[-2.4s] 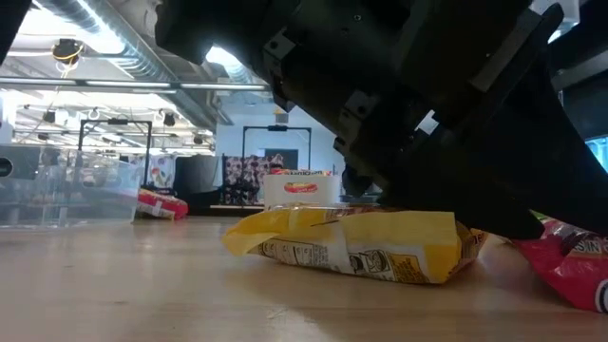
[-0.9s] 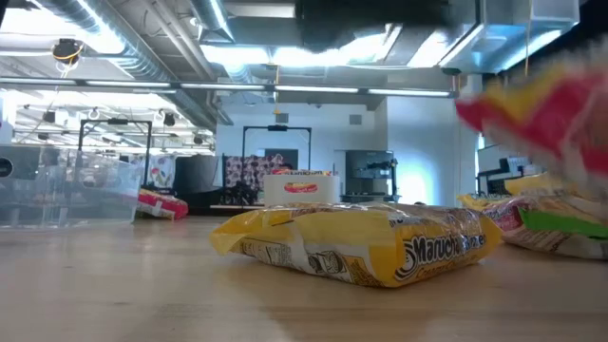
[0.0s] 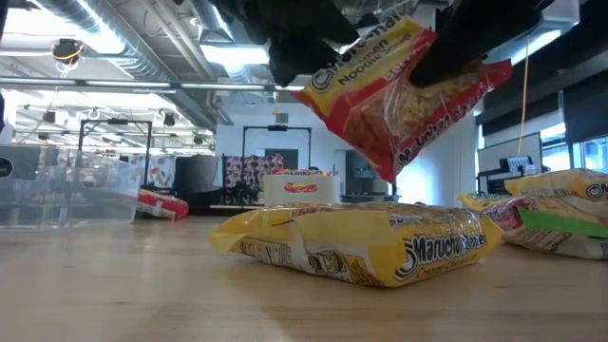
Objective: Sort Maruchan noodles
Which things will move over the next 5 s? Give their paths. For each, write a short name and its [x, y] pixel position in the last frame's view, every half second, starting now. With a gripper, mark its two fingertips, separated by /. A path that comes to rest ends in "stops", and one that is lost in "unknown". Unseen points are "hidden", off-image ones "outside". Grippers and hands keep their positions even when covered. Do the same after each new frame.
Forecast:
red ramen packet: [399, 97] [369, 93] [339, 88] [310, 95] [297, 125] [297, 160] [299, 179] [300, 187] stops
robot's left gripper: [355, 71]/[357, 41] [350, 80]/[349, 53] [342, 88]/[341, 76] [304, 94]/[305, 93] [295, 120]/[297, 121] [297, 172]/[298, 171] [296, 192]/[296, 192] [292, 189]/[292, 190] [299, 174]/[300, 176] [269, 110]/[272, 108] [175, 155]/[187, 156]
robot's right gripper: [412, 83]/[406, 90] [376, 84]/[373, 88] [359, 74]/[357, 78] [447, 71]/[437, 76] [431, 142]/[427, 142] [421, 157]/[419, 157] [420, 156]/[419, 157] [417, 152]/[416, 154] [418, 152]/[416, 154] [415, 150]/[414, 152] [415, 149]/[412, 150]

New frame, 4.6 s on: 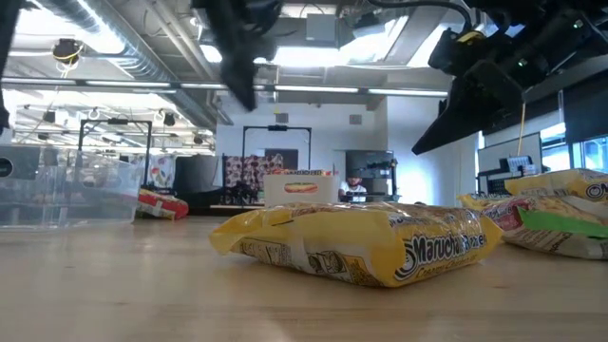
red ramen packet: [158, 204] [158, 204] [159, 206] [179, 210] [200, 214] [176, 220] [249, 231] [271, 225] [290, 224] [304, 225] [314, 220]
yellow ramen packet: [358, 244] [358, 244] [358, 244] [358, 244] [358, 244] [358, 244] [436, 251] [436, 251] [440, 251] [444, 252] [448, 252]
robot's left gripper: [248, 112]/[252, 110] [168, 168]/[180, 169] [156, 195]/[167, 200] [185, 202]/[192, 203] [203, 204]/[205, 206] [189, 206]/[176, 207] [274, 204]/[244, 214] [229, 148]/[218, 146] [242, 199]/[237, 206] [250, 222]/[246, 235] [270, 215]/[270, 226]
robot's right gripper: [415, 150]/[413, 151] [415, 149]/[412, 150] [415, 149]/[412, 150] [410, 155]/[408, 154] [412, 157]/[408, 157] [418, 135]/[408, 149] [428, 90]/[412, 120] [388, 101]/[388, 136] [346, 173]/[367, 219] [320, 192]/[345, 238] [300, 175]/[320, 227]

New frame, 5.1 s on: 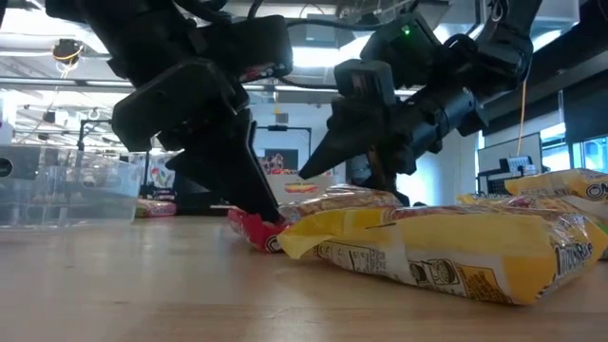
red ramen packet: [315, 219] [316, 199] [337, 134] [350, 110] [337, 86] [333, 78] [315, 93] [298, 107] [295, 133] [299, 161] [301, 176]
robot's left gripper: [273, 214]/[273, 225] [264, 144]/[262, 143] [293, 38]/[298, 18] [319, 64]/[332, 21] [318, 98]/[334, 53] [321, 102]/[330, 71] [305, 93]/[307, 80] [289, 101]/[291, 100] [289, 142]/[290, 141] [291, 170]/[291, 168] [293, 187]/[293, 185]
robot's right gripper: [300, 175]/[317, 222] [311, 180]/[312, 187] [335, 114]/[335, 119] [354, 92]/[352, 95] [345, 68]/[344, 71] [339, 60]/[338, 64] [391, 18]/[378, 42] [418, 64]/[413, 68] [417, 79]/[415, 81] stops

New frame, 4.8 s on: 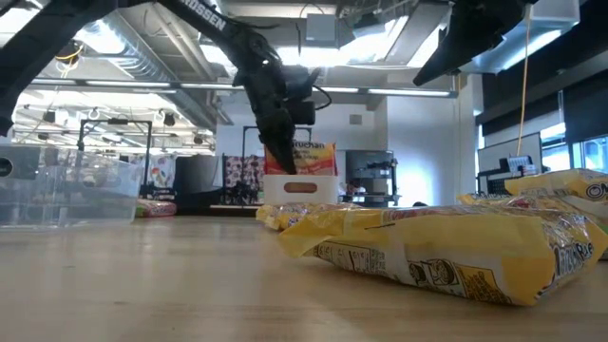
red ramen packet: [300, 169] [301, 187] [300, 188] [299, 188] [297, 188] [296, 188] hidden hidden hidden hidden [296, 188]
yellow ramen packet: [448, 252] [448, 252] [448, 252] [448, 252] [448, 252] [448, 252] [452, 246] [458, 239] [457, 236] [452, 237] [447, 237]
robot's left gripper: [295, 177]/[294, 175] [292, 202]/[292, 200] [291, 204]/[291, 203] [294, 155]/[295, 152] [294, 92]/[298, 85] [300, 89]/[311, 69] [374, 89]/[397, 38] [387, 225]/[428, 195] [331, 223]/[357, 207] [329, 161]/[350, 130] [316, 235]/[328, 239]
robot's right gripper: [418, 79]/[416, 82] [419, 80]/[416, 83] [419, 80]/[416, 83] [420, 80]/[417, 83] [425, 109]/[418, 112] [460, 72]/[436, 96] [529, 50]/[501, 110] [473, 151]/[464, 195] [514, 126]/[489, 193] outside [518, 200]/[539, 262]

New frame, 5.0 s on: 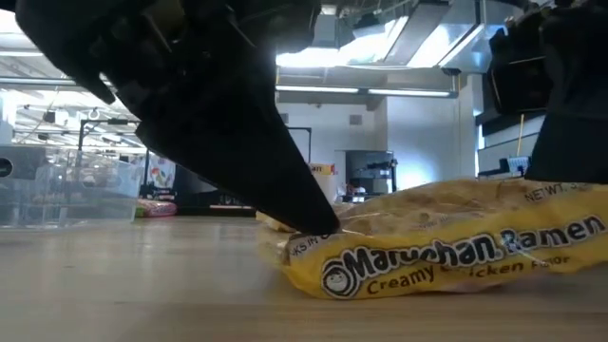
yellow ramen packet: [447, 237] [431, 203] [406, 193] [390, 195] [379, 199] [376, 168] [385, 84] [394, 0] [338, 0] [294, 1] [208, 26]
robot's left gripper: [316, 235]/[328, 239] [312, 249]/[322, 257] [314, 248]/[325, 255] [315, 247]/[326, 254] [322, 239]/[335, 244] [301, 157]/[307, 136] outside outside outside outside [218, 36]/[214, 17]
robot's right gripper: [518, 200]/[539, 262] [431, 153]/[462, 226] [412, 121]/[441, 206] [390, 82]/[437, 187] [356, 132]/[390, 198] [373, 145]/[382, 168] outside/[412, 24] outside outside outside outside

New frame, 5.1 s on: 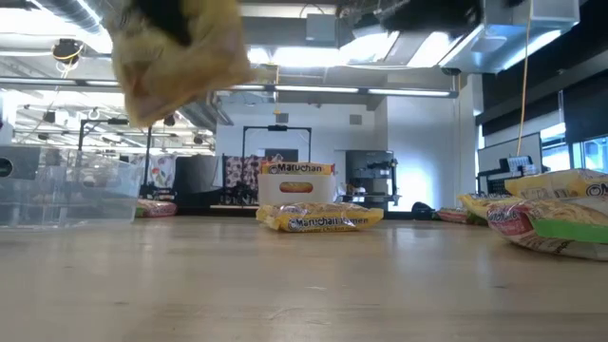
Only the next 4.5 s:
yellow ramen packet: [179, 48] [105, 88] [105, 99] [101, 146] [107, 172] [111, 182] [113, 184] stops
clear plastic bin: [65, 187] [65, 187] [65, 187] [69, 187] [77, 188] stops
robot's left gripper: [192, 60]/[188, 48] [117, 99]/[113, 98] [115, 109]/[109, 108] [99, 154]/[92, 153] [116, 184]/[109, 184] [119, 183]/[110, 183] [139, 165]/[130, 167] [170, 126]/[167, 124] [296, 109]/[307, 97] [299, 202]/[312, 199]
robot's right gripper: outside/[386, 28] [376, 73]/[366, 86] [386, 99]/[376, 110] [382, 86]/[371, 100] [382, 85]/[371, 100] [383, 63]/[367, 85] [381, 60]/[366, 83] [382, 62]/[366, 84] [389, 134]/[389, 138] [392, 167]/[396, 166]

